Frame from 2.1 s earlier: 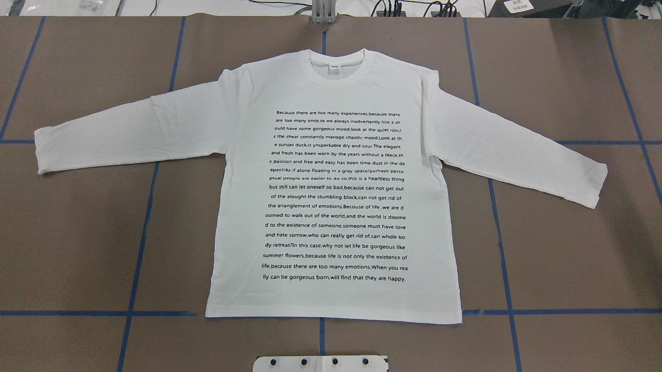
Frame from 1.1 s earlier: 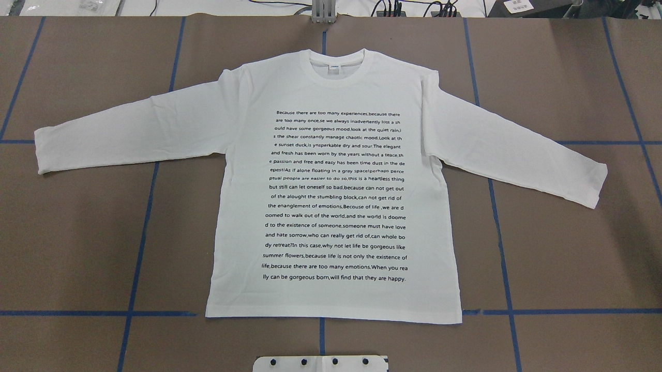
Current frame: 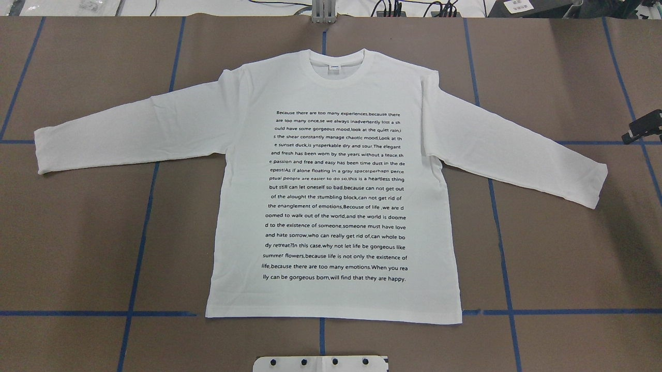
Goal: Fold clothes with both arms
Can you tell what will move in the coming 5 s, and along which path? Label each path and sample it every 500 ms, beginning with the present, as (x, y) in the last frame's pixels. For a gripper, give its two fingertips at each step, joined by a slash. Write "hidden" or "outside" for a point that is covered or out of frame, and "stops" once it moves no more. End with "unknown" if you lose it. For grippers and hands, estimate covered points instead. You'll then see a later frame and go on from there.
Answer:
white long-sleeve printed shirt: (330, 181) (330, 181) (330, 181) (330, 181) (329, 180) (329, 180) (322, 181) (314, 183) (310, 183) stops
robot's right gripper: (626, 141)/(661, 141) (593, 148)/(625, 150) (590, 160)/(620, 162) (595, 166)/(612, 167) (598, 163)/(599, 163) (578, 142)/(578, 142) (486, 118)/(487, 119) (388, 98)/(389, 99) (304, 91)/(304, 91) (257, 105)/(258, 105) (239, 108)/(240, 108)

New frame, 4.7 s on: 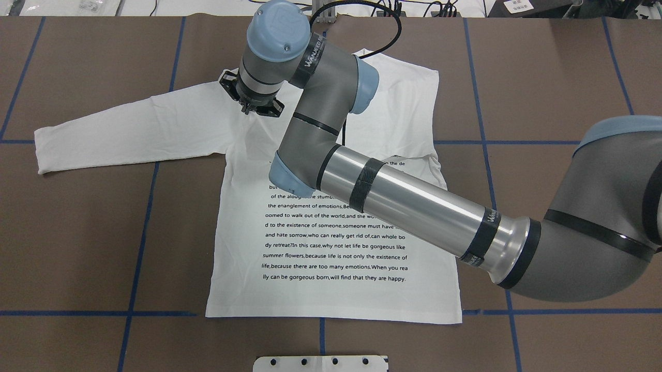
robot's left gripper: outside outside outside outside (0, 115)/(33, 120) (20, 128)/(47, 131) (27, 132)/(50, 134) stops
robot's right gripper: (247, 109)/(248, 109) (235, 107)/(236, 107) (233, 105)/(240, 109) (215, 90)/(247, 115) (288, 93)/(320, 121) (358, 103)/(391, 126) (367, 105)/(399, 128) stops

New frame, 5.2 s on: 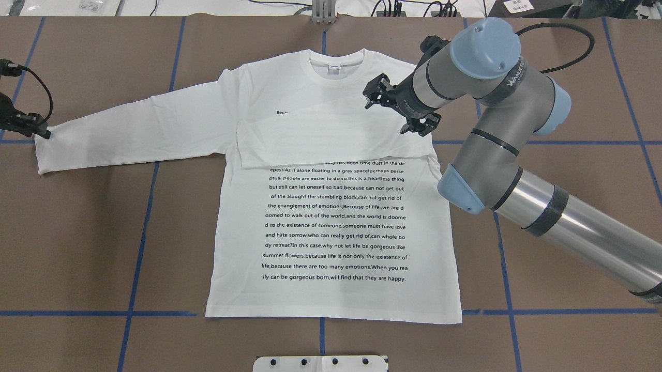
robot's left gripper: (32, 134)/(48, 136) (35, 134)/(47, 136) (41, 135)/(41, 135) (43, 133)/(43, 133) (39, 132)/(47, 133) (34, 133)/(50, 135) (39, 132)/(50, 134) (46, 131)/(46, 131) (47, 126)/(48, 126) (37, 111)/(48, 118) (45, 122)/(52, 130)

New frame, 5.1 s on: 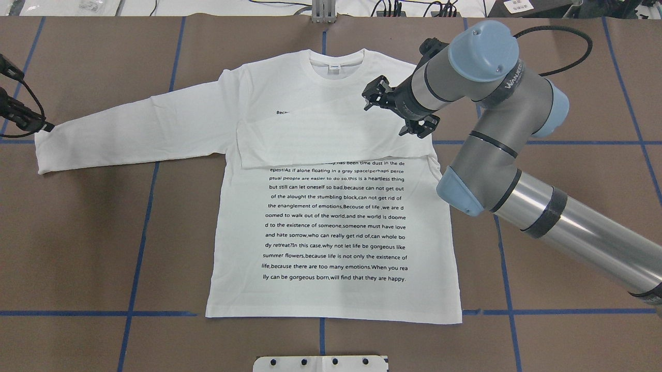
white long-sleeve printed shirt: (308, 183) (308, 183) (308, 183) (308, 183) (308, 183) (308, 183) (309, 183) (314, 185) (319, 187) (324, 189) (332, 192)
robot's left gripper: (44, 124)/(52, 131) (17, 109)/(29, 117) (21, 115)/(36, 119) (26, 127)/(42, 128) (33, 134)/(48, 136) (38, 137)/(47, 137) (47, 133)/(47, 133) (77, 117)/(77, 117) (157, 115)/(157, 115) (272, 127)/(272, 127) (370, 137)/(371, 136)
robot's right gripper: (368, 108)/(400, 131) (368, 108)/(400, 131) (368, 108)/(399, 131) (368, 107)/(399, 130) (368, 106)/(400, 130) (369, 106)/(401, 130) (370, 107)/(402, 131) (400, 96)/(432, 119) (485, 98)/(519, 116) (545, 110)/(580, 123) (552, 115)/(588, 128)

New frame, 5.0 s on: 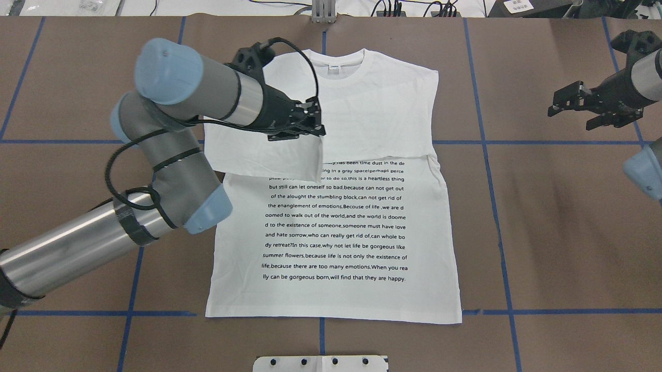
robot's left gripper: (365, 136)/(365, 135) (408, 158)/(408, 158) (423, 161)/(424, 161) (429, 157)/(442, 152) (419, 156)/(445, 146) (352, 146)/(378, 140) (279, 150)/(308, 147) (267, 152)/(296, 148) (266, 152)/(295, 148) (264, 153)/(293, 149) (261, 155)/(290, 151)
robot's right gripper: (552, 115)/(588, 127) (555, 119)/(591, 131) (557, 121)/(593, 134) (558, 122)/(594, 135) (551, 124)/(586, 138) (496, 145)/(528, 168) (458, 219)/(489, 248) (443, 287)/(470, 314) (442, 302)/(469, 328) (445, 310)/(464, 330) (456, 319)/(457, 320)

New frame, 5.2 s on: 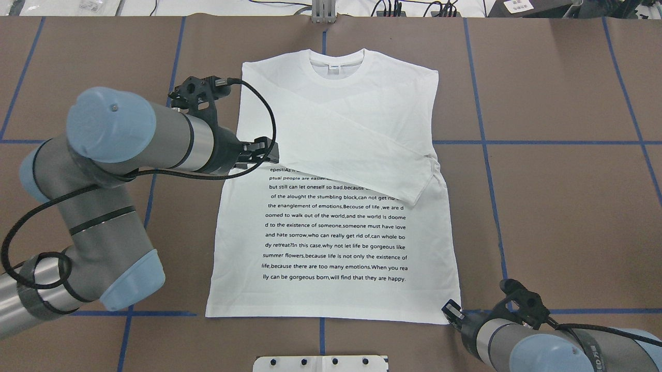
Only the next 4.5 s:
white long-sleeve printed shirt: (335, 193) (335, 193) (335, 193) (335, 193) (335, 194) (336, 196) (336, 201) (334, 206) (333, 182) (333, 156)
robot's left gripper: (247, 165)/(276, 159) (219, 236)/(246, 227) (205, 290)/(228, 280) (199, 310)/(221, 301) (205, 314)/(216, 309) (213, 312)/(213, 312) (217, 330)/(217, 330) (217, 336)/(218, 336) (225, 246)/(226, 246) (220, 154)/(220, 154)
robot's right gripper: (453, 319)/(454, 319) (451, 311)/(451, 312) (451, 308)/(452, 309) (450, 308)/(451, 308) (450, 307)/(450, 308) (450, 307)/(450, 308) (453, 321)/(454, 322) (455, 315)/(456, 315) (451, 246)/(452, 246) (450, 155)/(450, 155)

